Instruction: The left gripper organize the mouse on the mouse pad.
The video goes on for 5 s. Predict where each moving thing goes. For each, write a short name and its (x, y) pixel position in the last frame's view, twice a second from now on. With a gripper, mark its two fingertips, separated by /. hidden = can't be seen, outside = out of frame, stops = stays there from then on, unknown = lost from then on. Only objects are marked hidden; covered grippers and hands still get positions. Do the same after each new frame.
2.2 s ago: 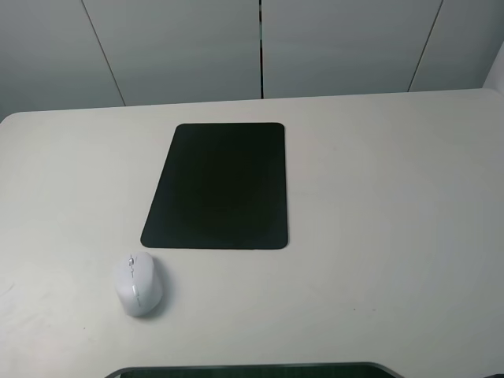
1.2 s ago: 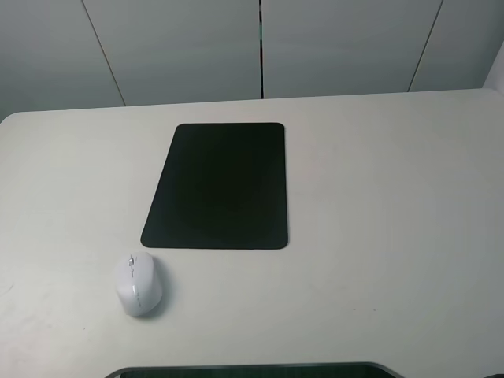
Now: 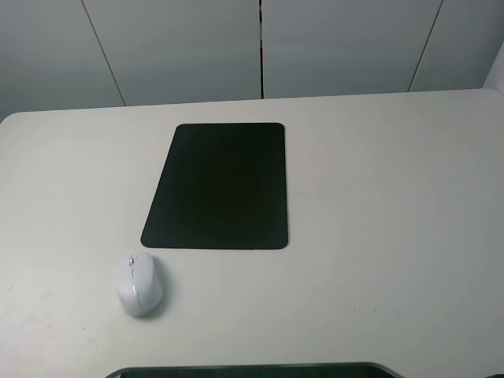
left gripper: outside outside outside outside (30, 190)/(105, 186) (58, 238)/(133, 228) (74, 285)/(145, 267) (90, 298)/(158, 281) (93, 299)/(159, 285) (98, 297)/(161, 284) (108, 293)/(169, 281)

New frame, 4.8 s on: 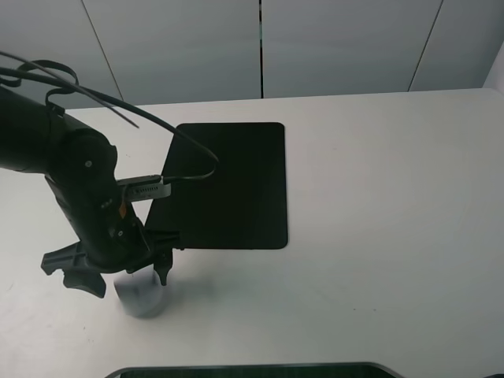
white computer mouse: (139, 284) (142, 284) (143, 283) (143, 283) (146, 283) (143, 286) (137, 288) (134, 272) (146, 241) (171, 199) (196, 157)
left gripper: (102, 298)/(164, 285) (114, 289)/(174, 276) (116, 295)/(174, 283) (116, 295)/(174, 283) (122, 293)/(168, 285) (119, 296)/(166, 287) (113, 298)/(160, 290) (109, 281)/(159, 272) (122, 249)/(171, 242) (149, 205)/(194, 201) (176, 161)/(217, 161)

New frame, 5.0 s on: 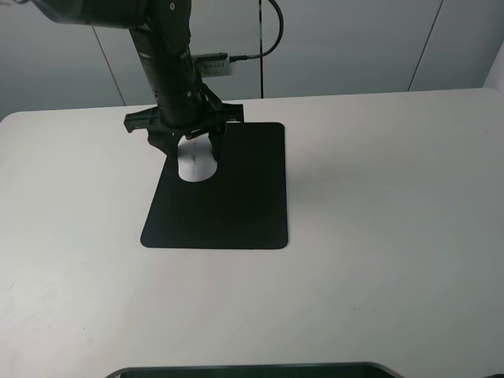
white computer mouse: (196, 157) (209, 167) (217, 174) stops
left gripper: (176, 161)/(217, 161) (190, 170)/(229, 168) (198, 176)/(235, 173) (200, 179)/(237, 176) (198, 183)/(239, 178) (195, 183)/(240, 176) (187, 166)/(235, 162) (165, 114)/(220, 113) (132, 25)/(195, 26) outside (0, 16)/(47, 12)

